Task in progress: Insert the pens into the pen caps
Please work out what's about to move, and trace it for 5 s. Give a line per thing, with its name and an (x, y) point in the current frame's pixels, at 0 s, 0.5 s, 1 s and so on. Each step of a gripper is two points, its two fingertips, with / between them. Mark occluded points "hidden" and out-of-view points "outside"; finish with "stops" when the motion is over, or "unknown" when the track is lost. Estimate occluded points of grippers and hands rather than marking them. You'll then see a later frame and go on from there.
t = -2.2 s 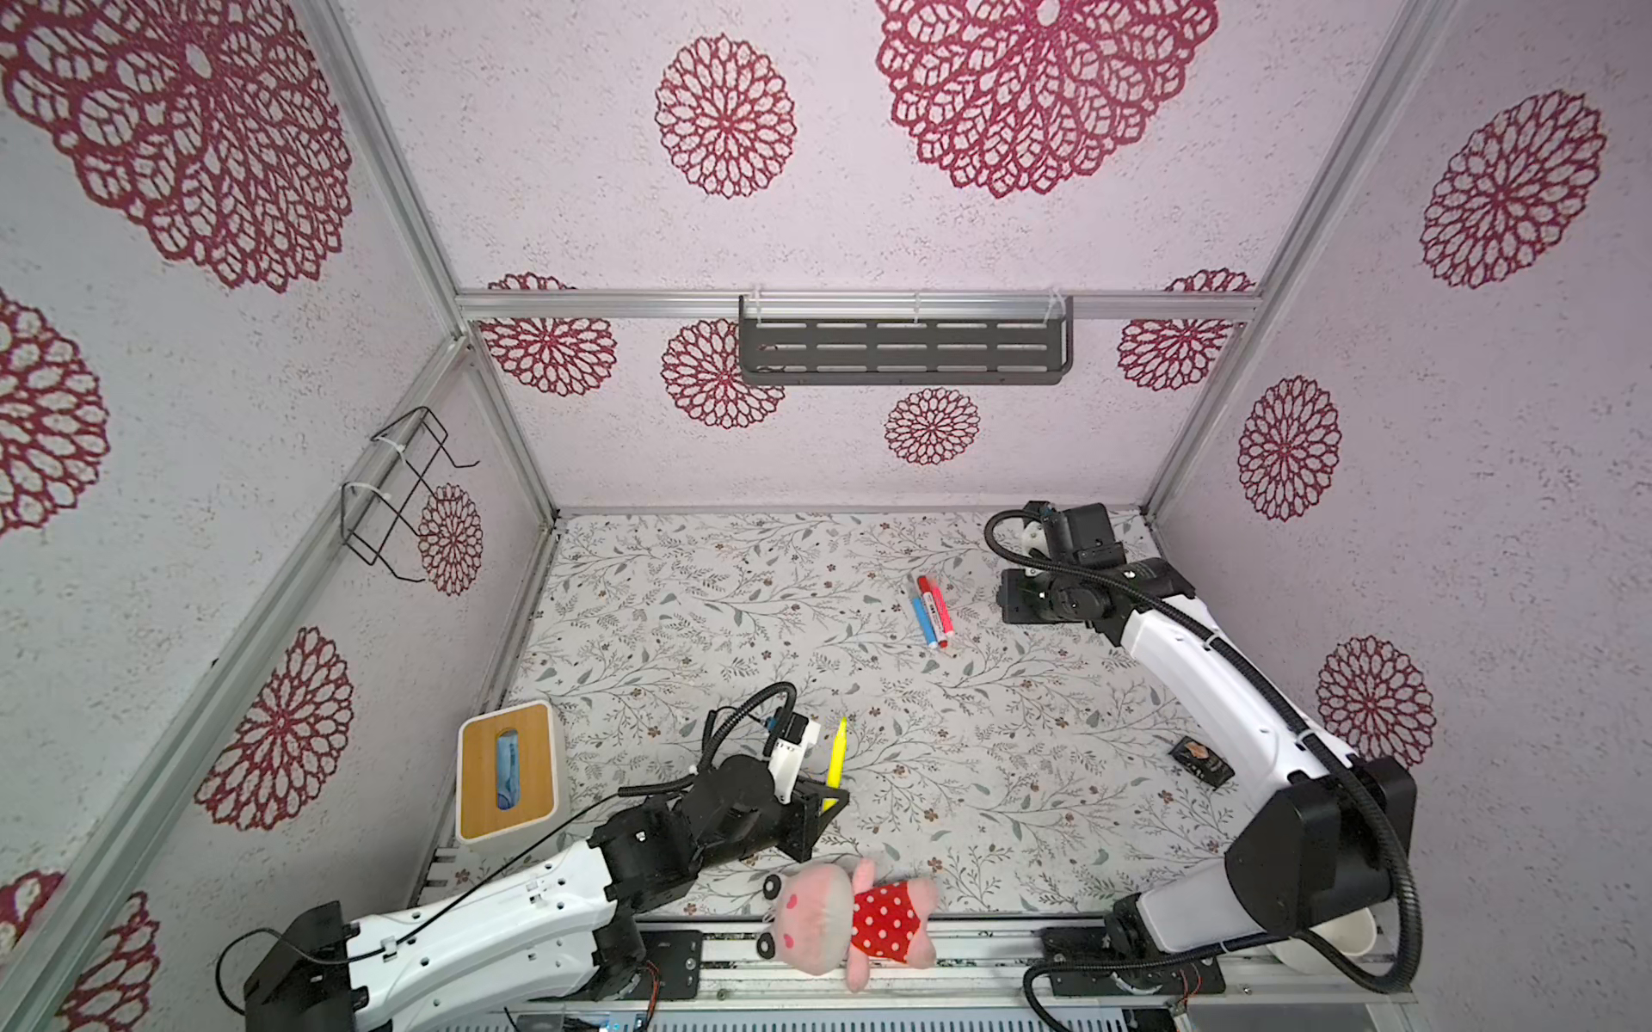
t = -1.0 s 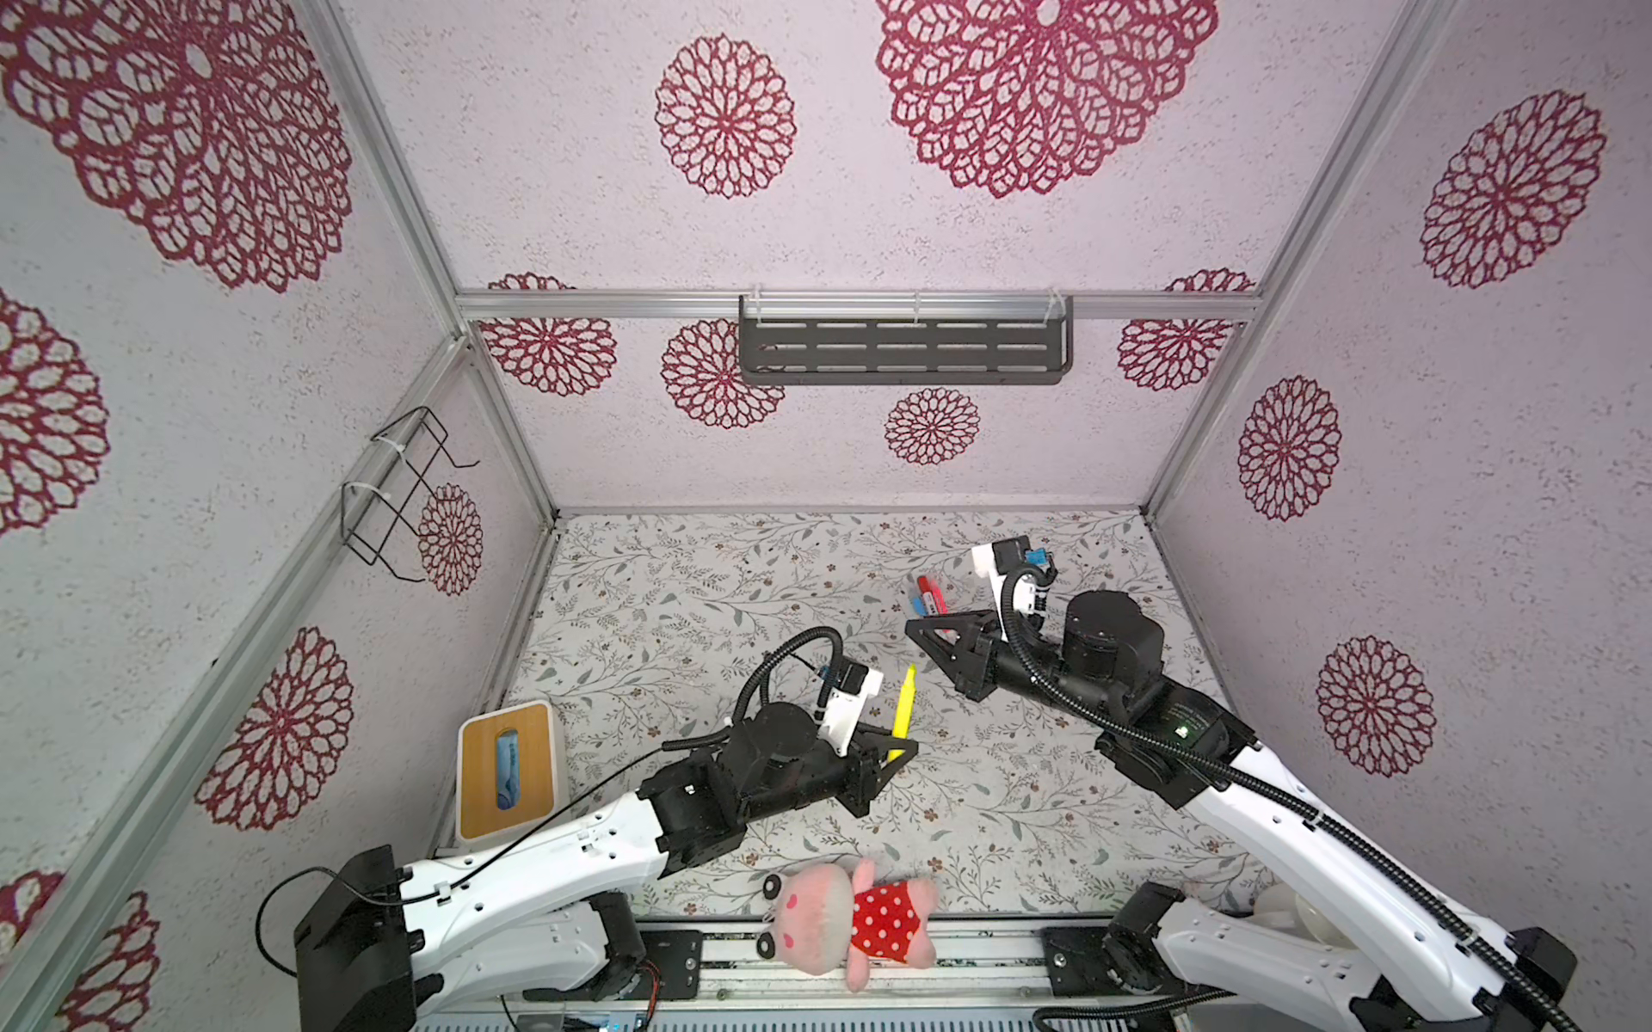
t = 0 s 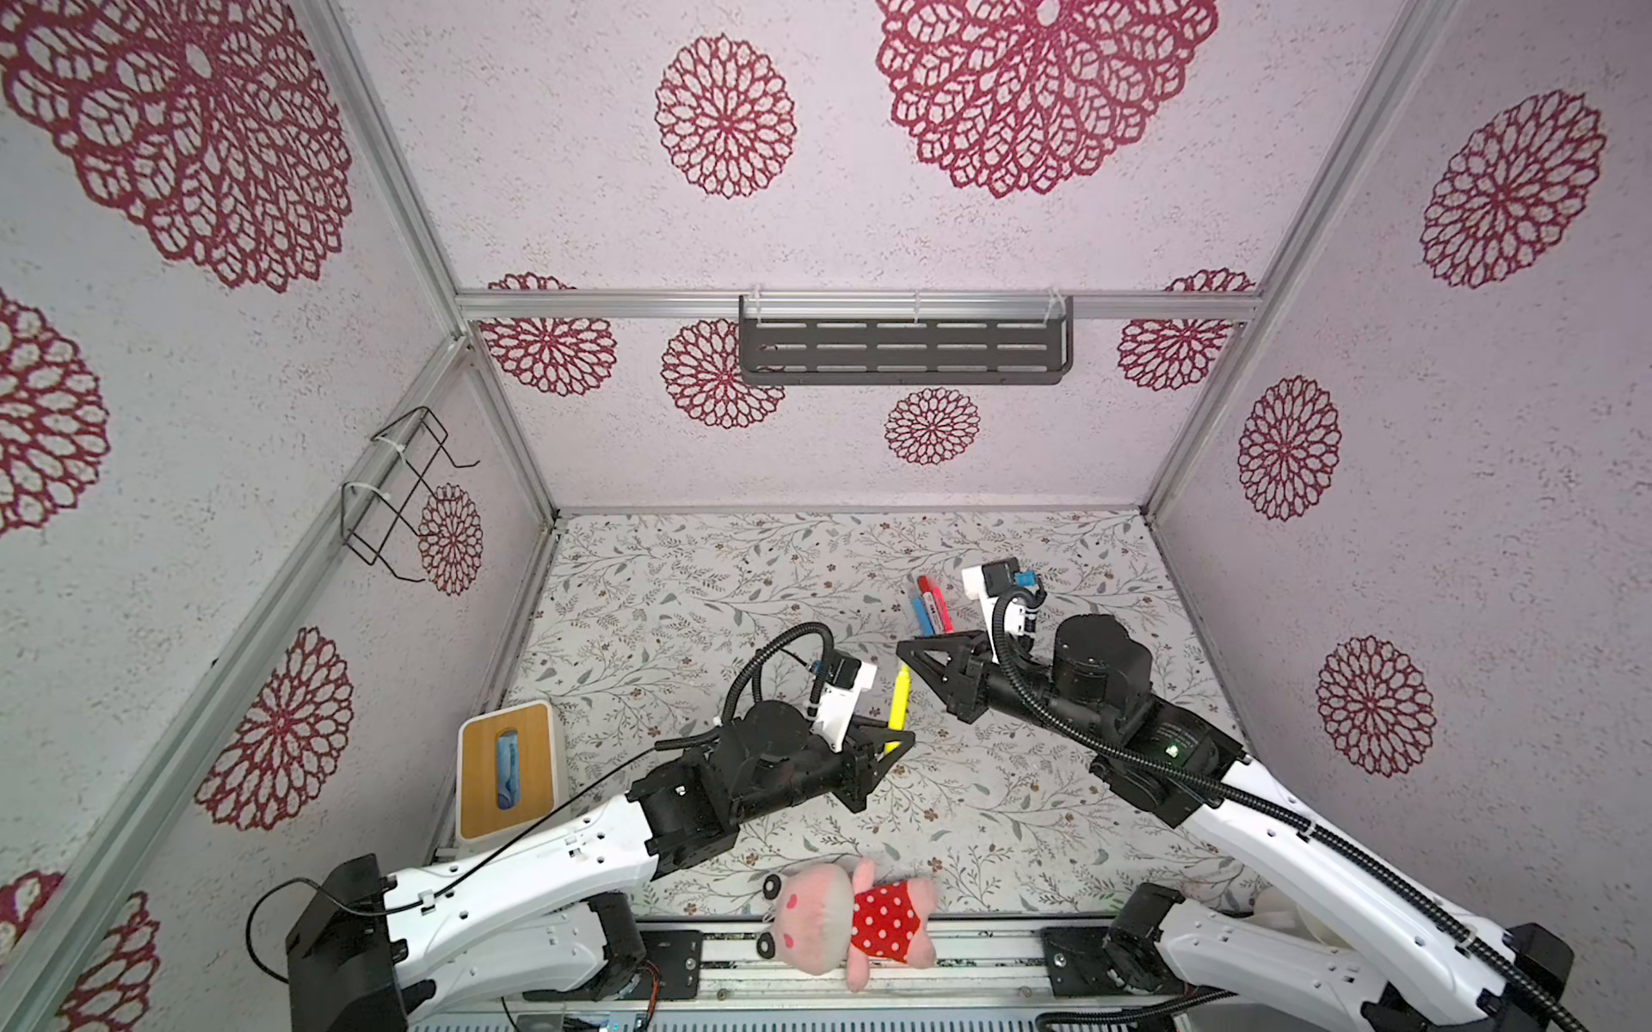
robot's right gripper: (899, 648)/(904, 645) (894, 655)/(900, 652) (888, 664)/(894, 660) (890, 676)/(895, 672) (881, 688)/(885, 684) (866, 758)/(878, 733) (909, 711)/(927, 681) (848, 645)/(876, 621) (849, 642)/(871, 623) (851, 638)/(865, 627) (851, 647)/(857, 641)

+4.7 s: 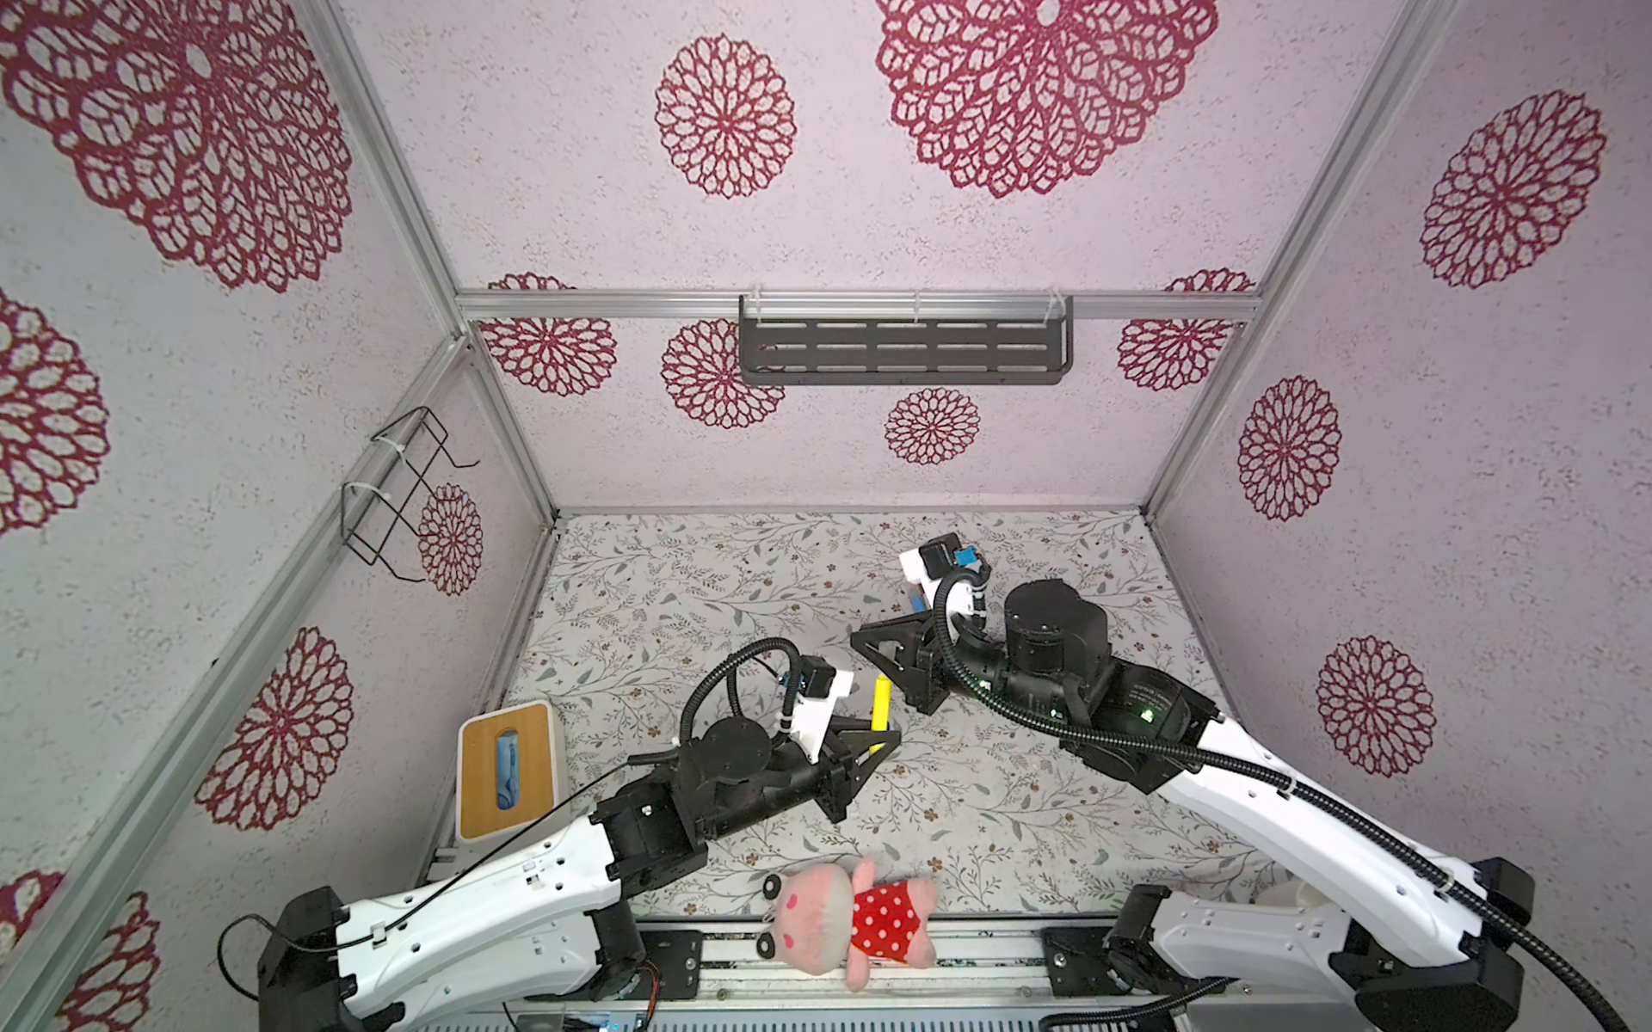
yellow highlighter pen: (880, 709) (874, 721) (869, 733) (864, 744) (860, 747) (847, 692) (867, 642) hidden hidden (916, 630) (916, 627)
clear pen cap: (885, 668) (882, 681) (880, 695) (877, 707) (873, 711) (854, 654) (870, 609) hidden hidden hidden (909, 601)
robot's left gripper: (890, 730)/(898, 737) (879, 742)/(888, 749) (873, 752)/(881, 759) (861, 765)/(869, 771) (851, 768)/(859, 774) (844, 709)/(853, 712) (872, 640)/(881, 640) (886, 637)/(895, 636) (901, 634)/(912, 632) (904, 628)/(923, 624) (883, 603)/(909, 601)
robot's right gripper: (854, 638)/(860, 633) (852, 658)/(858, 653) (855, 673)/(861, 669) (850, 687)/(857, 684) (845, 688)/(851, 686) (945, 690)/(982, 678) (1007, 731)/(1043, 724) (1030, 744)/(1064, 739) (1029, 748)/(1063, 743) (1030, 748)/(1063, 743) (1032, 734)/(1073, 732)

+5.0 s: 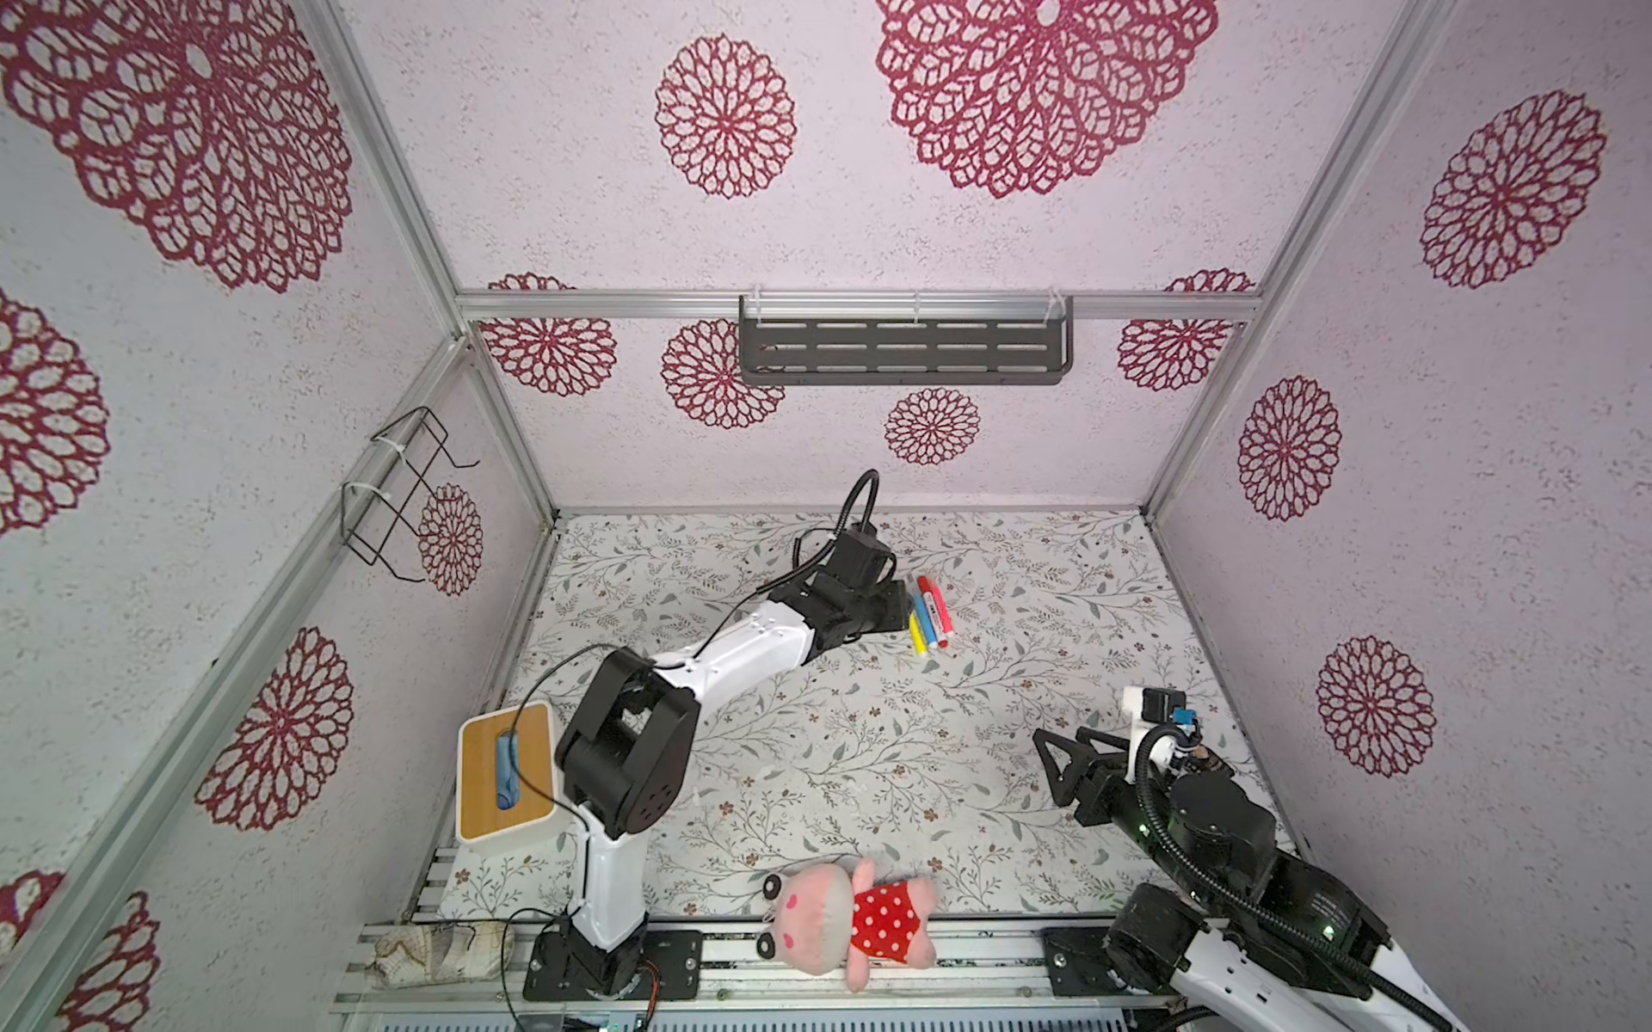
robot's left gripper: (883, 603)/(909, 601) (780, 589)/(821, 591) (606, 653)/(676, 637) (550, 717)/(620, 690) (559, 726)/(633, 700) (547, 727)/(621, 697) (532, 724)/(603, 689) (522, 720)/(590, 681) (525, 711)/(590, 674) (549, 686)/(612, 659) (567, 620)/(631, 607)
robot's right gripper: (1032, 734)/(1072, 732) (1045, 707)/(1118, 706) (1052, 695)/(1132, 697) (1073, 714)/(1152, 727) (1099, 700)/(1177, 725) (1125, 681)/(1202, 712) (1113, 663)/(1185, 688) (1092, 657)/(1164, 676) (1071, 677)/(1140, 687) (1066, 658)/(1135, 667) (1074, 648)/(1140, 658)

